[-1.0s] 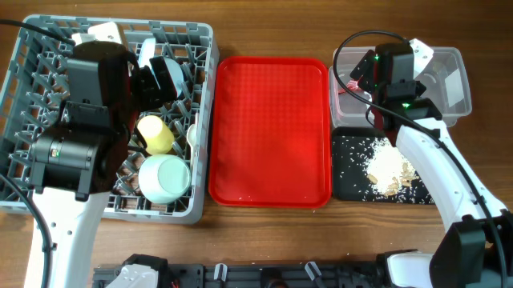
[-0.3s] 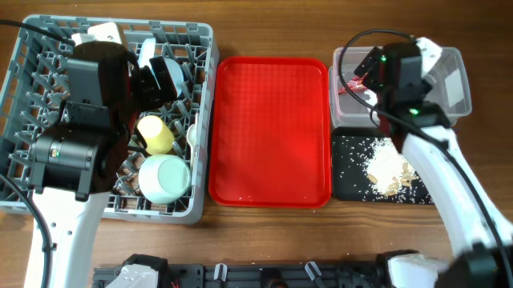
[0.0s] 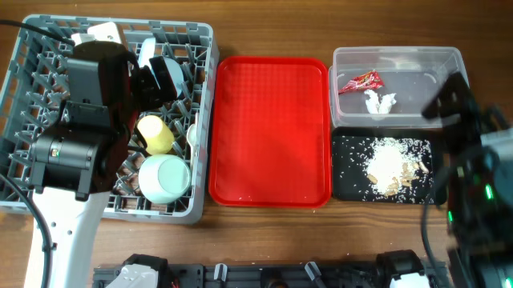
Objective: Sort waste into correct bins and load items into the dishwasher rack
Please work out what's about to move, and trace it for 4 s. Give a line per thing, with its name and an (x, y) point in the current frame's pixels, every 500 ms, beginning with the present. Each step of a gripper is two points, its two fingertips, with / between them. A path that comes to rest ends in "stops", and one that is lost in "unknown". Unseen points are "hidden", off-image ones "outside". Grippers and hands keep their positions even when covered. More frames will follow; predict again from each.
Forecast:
robot's left gripper: (108, 77)/(161, 65) (109, 77)/(161, 65) (109, 77)/(161, 64) (109, 77)/(161, 64) (83, 94)/(138, 78) (104, 156)/(148, 150) (128, 152)/(167, 148) (132, 152)/(176, 153) (132, 152)/(176, 153)
robot's right gripper: (452, 73)/(488, 104) (418, 138)/(457, 138) (356, 149)/(400, 144) stops

